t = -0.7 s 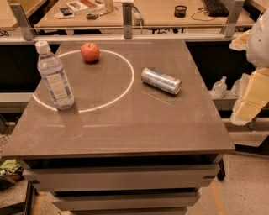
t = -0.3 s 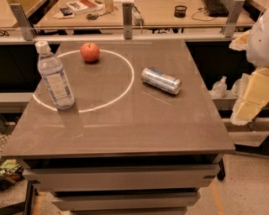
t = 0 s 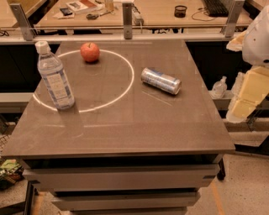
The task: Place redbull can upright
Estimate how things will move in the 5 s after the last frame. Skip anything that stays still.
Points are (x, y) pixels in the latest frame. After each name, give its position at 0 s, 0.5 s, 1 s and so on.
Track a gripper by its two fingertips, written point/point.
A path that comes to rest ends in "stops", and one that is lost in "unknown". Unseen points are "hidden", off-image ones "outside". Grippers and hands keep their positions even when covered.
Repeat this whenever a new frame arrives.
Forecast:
robot gripper with yellow fingers: (234, 119)/(229, 47) (214, 111)/(216, 49) (192, 107)/(200, 51) (176, 99)/(186, 50) (159, 92)/(172, 49) (152, 91)/(166, 50) (149, 94)/(163, 55) (147, 96)/(161, 59) (148, 98)/(160, 62) (148, 98)/(160, 65) (150, 94)/(157, 71)

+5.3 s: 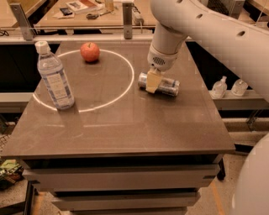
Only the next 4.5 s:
silver and blue Red Bull can: (159, 84) (159, 81) (161, 72) (163, 63) (169, 62) (174, 64) (171, 67) (166, 73) (163, 81) (162, 83)
robot gripper with yellow fingers: (151, 91)/(155, 76) (152, 87)/(156, 72) (155, 79)/(158, 62) (159, 71)/(161, 52) (164, 69)/(168, 50) (169, 70)/(175, 52) (165, 73)/(171, 56) (161, 78)/(166, 63) (157, 84)/(162, 72) (156, 86)/(162, 74)

